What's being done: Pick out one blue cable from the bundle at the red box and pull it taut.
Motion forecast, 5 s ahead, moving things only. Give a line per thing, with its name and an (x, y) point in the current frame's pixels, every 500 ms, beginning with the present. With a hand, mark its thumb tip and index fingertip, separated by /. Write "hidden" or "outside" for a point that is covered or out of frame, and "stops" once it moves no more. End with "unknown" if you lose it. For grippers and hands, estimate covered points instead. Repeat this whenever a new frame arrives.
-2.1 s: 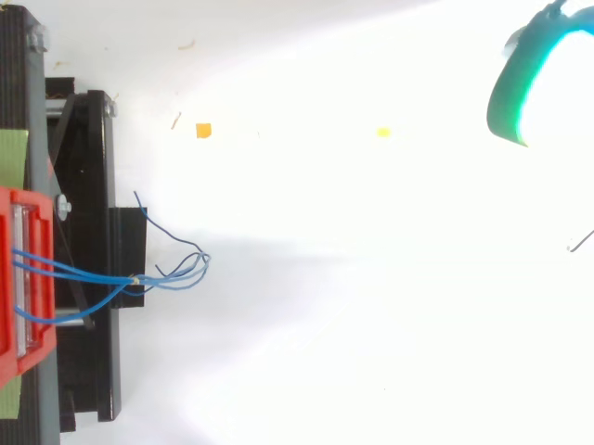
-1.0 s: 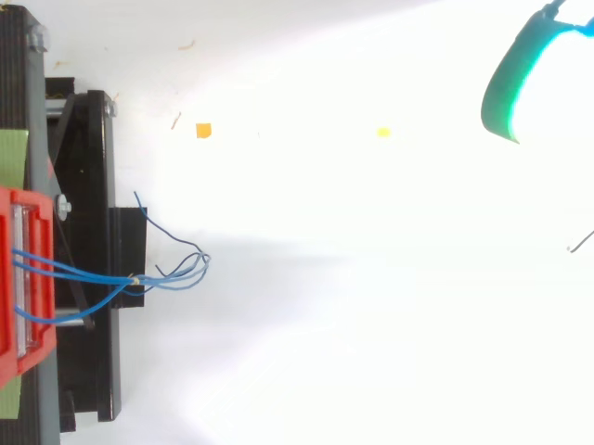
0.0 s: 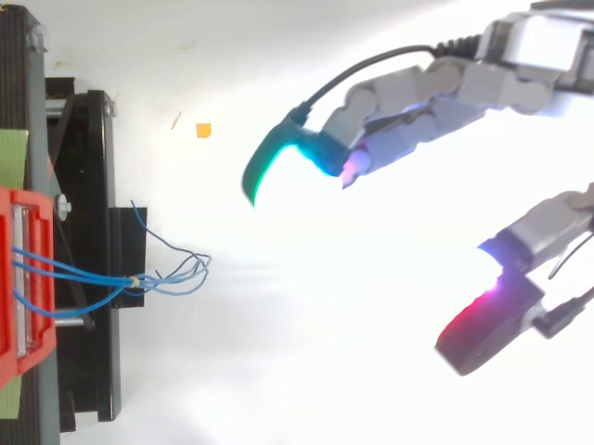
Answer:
blue cable: (139, 279) (139, 279) (139, 279) (139, 279) (139, 279) (139, 279) (139, 279) (145, 287) (151, 297) (158, 307) (161, 304)
blue cable: (145, 283) (145, 283) (145, 283) (145, 283) (145, 283) (145, 283) (145, 283) (149, 291) (154, 301) (160, 311) (162, 308)
blue cable: (127, 286) (127, 286) (127, 286) (127, 286) (127, 286) (127, 286) (127, 286) (131, 296) (137, 308) (142, 321) (145, 325)
robot hand: (432, 341)/(266, 215) (332, 357)/(210, 243) (275, 334)/(176, 235) (230, 322)/(143, 232) (223, 327)/(136, 235) (208, 330)/(126, 248) (185, 331)/(109, 265) (180, 343)/(114, 293) (179, 358)/(124, 323) (178, 373)/(134, 352) (171, 359)/(149, 356)

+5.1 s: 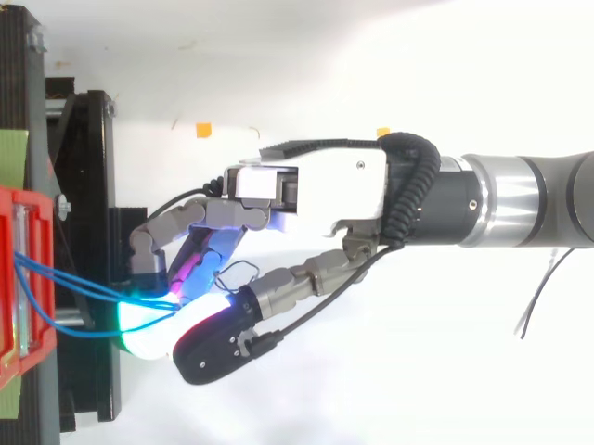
blue cable: (162, 303) (163, 298) (165, 288) (166, 278) (167, 273) (167, 273) (167, 273) (168, 273) (169, 274) (171, 279) (170, 288)
blue cable: (162, 308) (164, 304) (165, 294) (165, 283) (165, 277) (165, 277) (165, 277) (166, 277) (167, 278) (169, 282) (168, 290)
blue cable: (146, 325) (146, 327) (144, 323) (141, 318) (140, 314) (141, 313) (141, 311) (141, 312) (142, 319) (146, 347) (147, 353)
robot hand: (170, 356)/(152, 357) (170, 345)/(157, 356) (163, 343)/(153, 352) (156, 342)/(148, 348) (151, 340)/(145, 345) (152, 338)/(144, 343) (152, 335)/(143, 341) (152, 339)/(143, 339) (151, 350)/(145, 339) (178, 376)/(153, 343) (190, 387)/(147, 349)

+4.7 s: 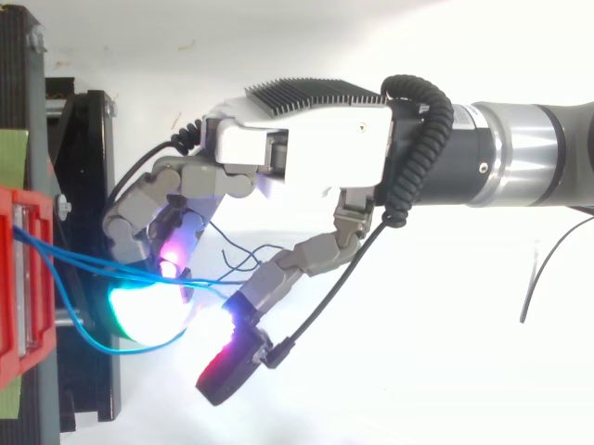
blue cable: (172, 281) (170, 291) (169, 294) (168, 298) (167, 302) (167, 303) (167, 303) (167, 299) (165, 300) (165, 297) (177, 273)
blue cable: (169, 284) (167, 293) (167, 296) (166, 300) (165, 304) (165, 305) (165, 305) (165, 301) (162, 303) (161, 304) (170, 291)
blue cable: (147, 349) (145, 355) (142, 359) (141, 361) (140, 362) (138, 362) (137, 360) (136, 354) (135, 353) (135, 353) (144, 350)
robot hand: (187, 378)/(153, 344) (183, 386)/(144, 352) (161, 375)/(143, 355) (169, 379)/(146, 359) (177, 383)/(148, 363) (180, 382)/(146, 364) (181, 379)/(141, 364) (175, 378)/(138, 357) (152, 368)/(120, 357) (143, 355)/(114, 355) (156, 326)/(145, 333)

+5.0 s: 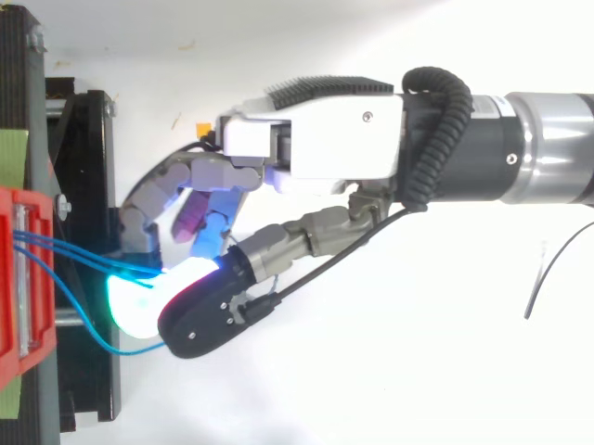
blue cable: (176, 274) (186, 259) (187, 262) (189, 265) (189, 267) (189, 267) (187, 279) (189, 288) (196, 281) (203, 272) (210, 259)
blue cable: (170, 292) (178, 283) (179, 287) (180, 290) (178, 301) (177, 320) (161, 328) (126, 301) stops
blue cable: (144, 350) (153, 350) (151, 350) (149, 350) (148, 349) (143, 352) (120, 335) (104, 295) stops
robot hand: (155, 328)/(144, 335) (168, 291)/(162, 308) (168, 306)/(162, 316) (169, 321)/(162, 324) (176, 339)/(164, 329) (192, 359)/(166, 333) (198, 379)/(152, 340) (187, 380)/(147, 343) (173, 351)/(156, 338) (172, 343)/(162, 335) (173, 325)/(166, 320)

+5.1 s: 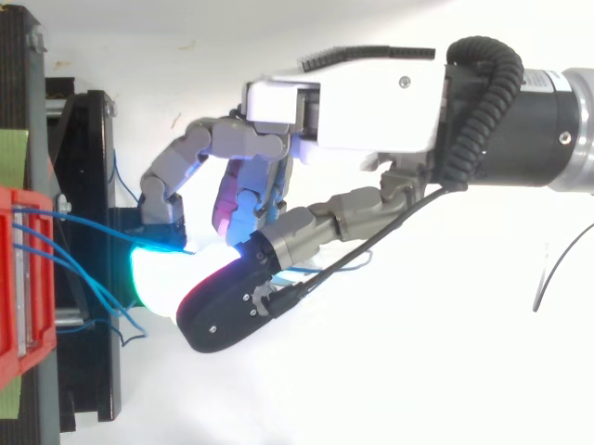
blue cable: (212, 257) (223, 235) (239, 197) (241, 172) (233, 234) (223, 288) (210, 312) (204, 327) stops
robot hand: (174, 321)/(167, 316) (180, 278)/(174, 280) (209, 181)/(211, 193) (200, 119)/(206, 151) (187, 227)/(186, 235) (176, 319)/(170, 307) (173, 346)/(164, 330) (176, 367)/(165, 343) (175, 366)/(168, 345) (178, 369)/(171, 350) (184, 373)/(172, 356)

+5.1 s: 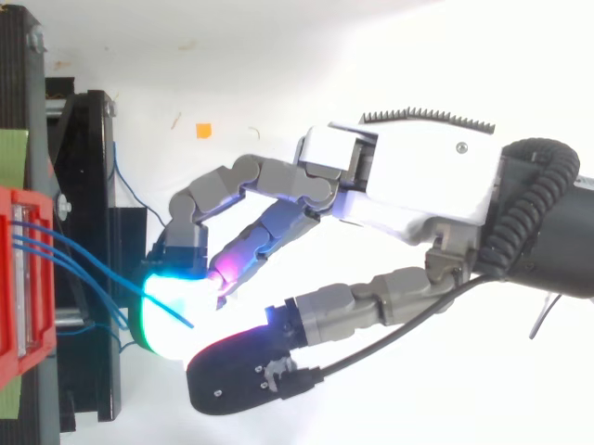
blue cable: (202, 330) (207, 325) (211, 318) (215, 311) stops
blue cable: (136, 308) (136, 309) (127, 315) (118, 321) (116, 324) stops
blue cable: (108, 299) (107, 301) (103, 305) (100, 309) stops
robot hand: (186, 374)/(173, 358) (200, 367)/(189, 354) (224, 365)/(214, 354) (247, 364)/(240, 354) (264, 367)/(256, 356) (270, 373)/(259, 361) (266, 376)/(253, 363) stops

